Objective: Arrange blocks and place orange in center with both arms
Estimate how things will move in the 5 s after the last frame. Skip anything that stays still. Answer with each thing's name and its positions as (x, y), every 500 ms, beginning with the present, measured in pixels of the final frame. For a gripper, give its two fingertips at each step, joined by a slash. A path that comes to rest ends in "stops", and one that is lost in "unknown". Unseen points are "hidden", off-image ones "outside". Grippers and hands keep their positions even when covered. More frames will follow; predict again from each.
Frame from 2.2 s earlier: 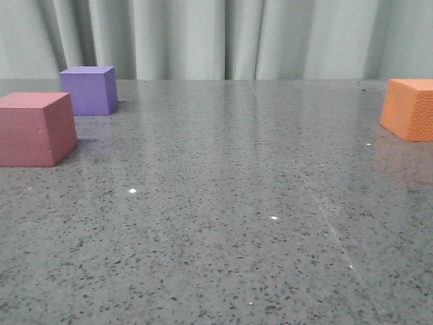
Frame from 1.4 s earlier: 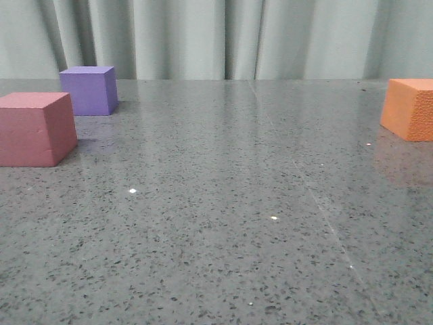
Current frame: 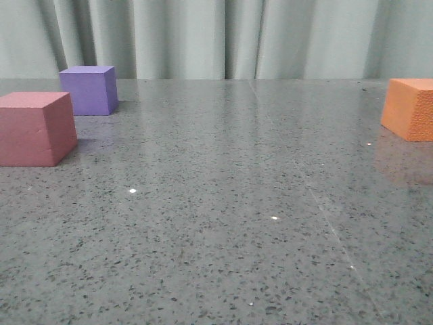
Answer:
orange foam block: (419, 109) (419, 109) (419, 109) (419, 109) (419, 109) (407, 89) (394, 70) (291, 67) (221, 76) (207, 97) (204, 106)
robot's right gripper: outside outside outside (408, 61)/outside (396, 93)/outside (391, 117)/(431, 118) (362, 78)/(401, 83) (244, 46)/(280, 54) (191, 85)/(228, 90) (185, 96)/(227, 102) (181, 64)/(230, 70)

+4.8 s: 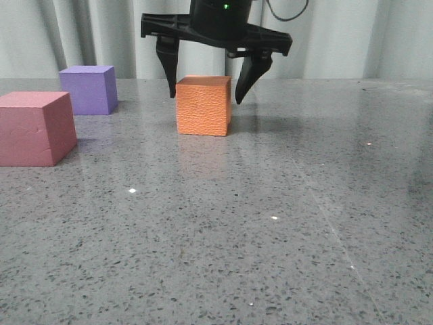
robot's right gripper: (183, 95)/(231, 101) outside outside outside outside outside outside outside stops

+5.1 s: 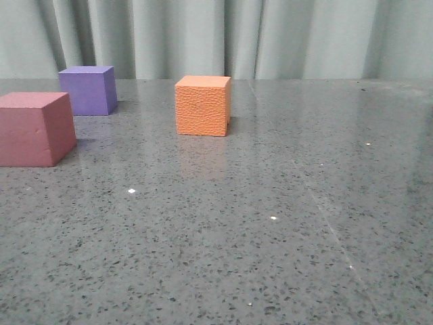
orange foam block: (204, 106) (204, 106) (204, 106) (204, 106) (204, 106) (204, 106) (204, 106) (204, 106) (204, 106) (201, 102) (161, 82)
robot's left gripper: outside outside outside outside outside outside (194, 24)/(246, 15) (190, 51)/(240, 47) (194, 89)/(243, 86) (200, 96)/(232, 95) (189, 32)/(222, 29)

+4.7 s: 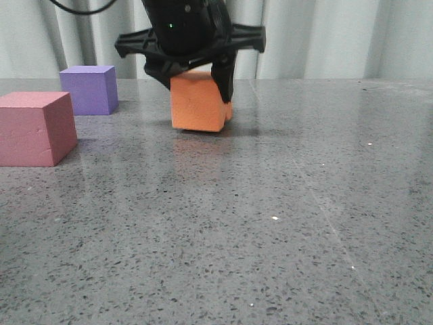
orange foam block: (200, 101) (135, 69) (80, 69) (59, 84) (61, 97) (63, 105) stops
robot's left gripper: (201, 91)/(232, 89) (152, 28)/(185, 25) (80, 55)/(114, 52) (60, 78)/(94, 76) (64, 89)/(97, 87) (58, 87)/(110, 84) (23, 7)/(82, 4) outside outside outside outside

